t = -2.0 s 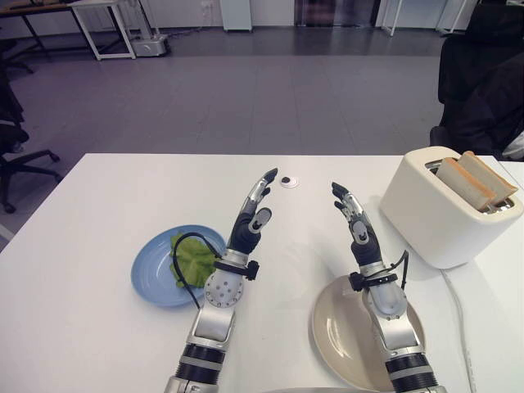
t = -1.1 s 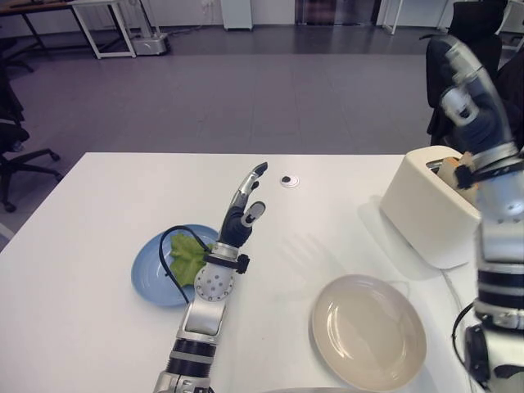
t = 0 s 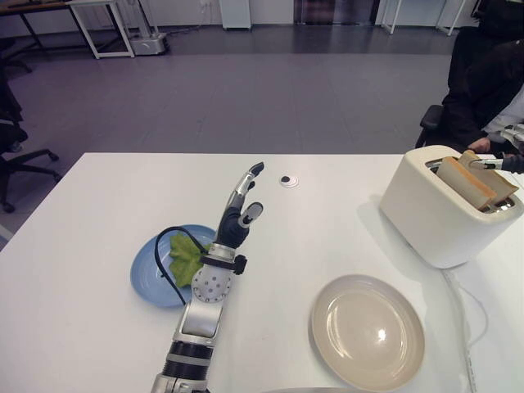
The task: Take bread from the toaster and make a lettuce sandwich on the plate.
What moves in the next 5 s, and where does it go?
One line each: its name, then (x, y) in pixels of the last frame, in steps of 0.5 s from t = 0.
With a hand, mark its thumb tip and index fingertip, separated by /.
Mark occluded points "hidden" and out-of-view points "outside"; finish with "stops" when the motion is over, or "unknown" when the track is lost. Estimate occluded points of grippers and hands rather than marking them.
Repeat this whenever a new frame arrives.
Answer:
white bread slice: (485, 182) (494, 118) (480, 87) (409, 235) (374, 319) (369, 336) stops
green lettuce leaf: (196, 261) (196, 261) (196, 261) (196, 261) (196, 261) (196, 261) (196, 261) (188, 263) (245, 253) (320, 277) (351, 291)
left robot hand: (260, 205)/(262, 164) (259, 205)/(261, 164) (257, 203)/(258, 163) (248, 199)/(246, 158) (235, 194)/(228, 150) (224, 214)/(211, 173) (214, 250)/(197, 217) (199, 260)/(195, 240) (252, 254)/(258, 239) (324, 283)/(334, 266) (355, 297)/(368, 276)
right robot hand: (471, 164)/(501, 133) outside outside (360, 262)/(355, 252) (364, 285)/(340, 268) (369, 281)/(331, 262) (375, 251)/(334, 234) (377, 236)/(335, 220) (379, 207)/(348, 190) (392, 163)/(373, 145) (394, 156)/(376, 138)

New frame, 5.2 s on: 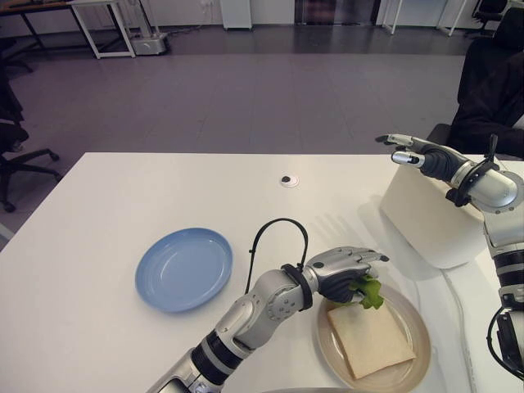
white bread slice: (369, 336) (369, 336) (369, 336) (369, 336) (369, 336) (369, 336) (369, 336) (369, 336) (366, 331) (360, 323) (359, 322)
green lettuce leaf: (359, 293) (380, 316) (399, 310) (399, 310) (399, 310) (399, 309) (399, 305) (398, 305) (395, 301) (390, 294) (382, 289)
beige plate: (373, 336) (373, 336) (373, 336) (373, 336) (373, 336) (373, 336) (373, 336) (373, 336) (370, 333) (364, 328) (363, 327)
left robot hand: (363, 298)/(377, 277) (384, 319)/(395, 291) (389, 346)/(391, 296) (373, 328)/(376, 276) (380, 341)/(395, 290) (384, 341)/(408, 301) (383, 313)/(399, 299) (391, 330)/(411, 297) (392, 335)/(414, 301) (386, 318)/(403, 306) (377, 300)/(394, 293)
right robot hand: (392, 157)/(375, 139) (390, 158)/(373, 140) (389, 159)/(372, 141) (387, 160)/(369, 142) (385, 162)/(367, 145) (384, 164)/(366, 147) (383, 164)/(365, 147) (381, 166)/(364, 149) (379, 168)/(361, 151) (375, 171)/(356, 153) (371, 174)/(353, 158)

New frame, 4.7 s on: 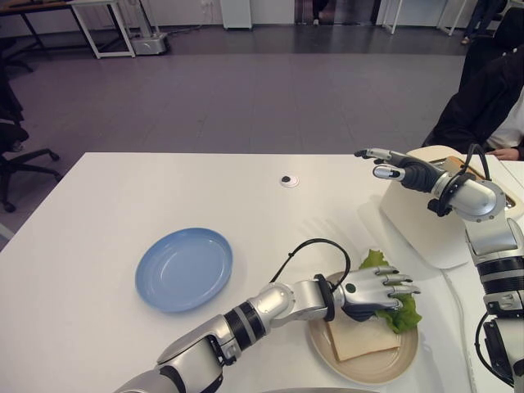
green lettuce leaf: (389, 293) (377, 290) (370, 303) (372, 313) (374, 323) (368, 323) (361, 323) stops
left robot hand: (385, 314)/(401, 307) (373, 300)/(390, 291) (367, 319)/(384, 304) (376, 328)/(390, 308) (385, 338)/(395, 311) (347, 292)/(351, 256) (310, 245)/(307, 201) (294, 228)/(289, 179) (296, 233)/(288, 187) (297, 236)/(286, 193) (297, 237)/(285, 195)
right robot hand: (374, 171)/(355, 154) (370, 175)/(352, 159) (370, 175)/(352, 159) (370, 176)/(352, 160) (369, 176)/(352, 160) (394, 171)/(397, 147) (418, 166)/(443, 134) (435, 182)/(454, 149) (445, 189)/(451, 160) (445, 182)/(449, 158) (437, 175)/(442, 159)

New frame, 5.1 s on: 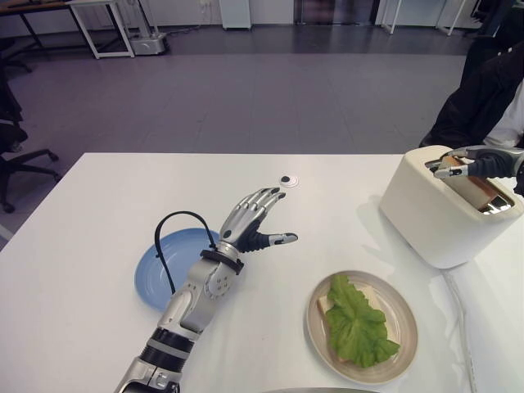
white bread slice: (359, 322) (359, 322) (359, 322) (359, 322) (358, 322) (356, 321) (355, 317) (348, 309) (339, 299) (330, 290) (327, 284)
white bread slice: (465, 185) (469, 184) (455, 98) (384, 258) (373, 312) (366, 315) (365, 313) (357, 305) (346, 294) (334, 283) (330, 278)
green lettuce leaf: (359, 323) (359, 323) (359, 323) (359, 323) (358, 322) (356, 317) (356, 314) (349, 306) (338, 297) (327, 287) (324, 282)
beige plate: (363, 327) (363, 327) (363, 327) (363, 327) (363, 327) (360, 324) (360, 320) (353, 312) (343, 301) (333, 290) (330, 284)
left robot hand: (297, 237)/(285, 195) (298, 238)/(286, 196) (295, 238)/(283, 196) (291, 234)/(278, 192) (288, 233)/(276, 191) (293, 239)/(283, 195) (324, 334)/(361, 289) (334, 353)/(377, 311) (333, 333)/(362, 297) (333, 314)/(348, 284) (333, 286)/(338, 276)
right robot hand: (435, 174)/(440, 159) (449, 176)/(453, 155) (462, 77)/(478, 47) (375, 233)/(359, 217) (355, 289)/(336, 275) (339, 286)/(321, 282) (341, 275)/(318, 281) (354, 240)/(320, 252) (371, 193)/(323, 208) (388, 146)/(325, 165) (374, 230)/(366, 241)

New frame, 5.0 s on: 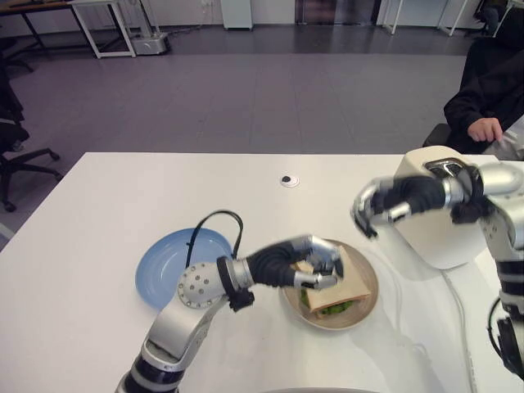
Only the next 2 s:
white bread slice: (327, 284) (327, 284) (320, 251) (316, 230) (312, 209)
white bread slice: (330, 278) (330, 278) (323, 245) (318, 223) (314, 201)
green lettuce leaf: (324, 282) (324, 282) (317, 249) (313, 228) (309, 207)
beige plate: (330, 284) (330, 284) (322, 252) (317, 230) (313, 209)
left robot hand: (336, 281)/(341, 270) (292, 364)/(302, 360) (305, 307)/(312, 300) (289, 235)/(298, 219) (274, 162)/(285, 138)
right robot hand: (373, 219)/(366, 231) (383, 383)/(370, 379) (352, 312)/(339, 309) (356, 231)/(323, 232) (360, 150)/(307, 155)

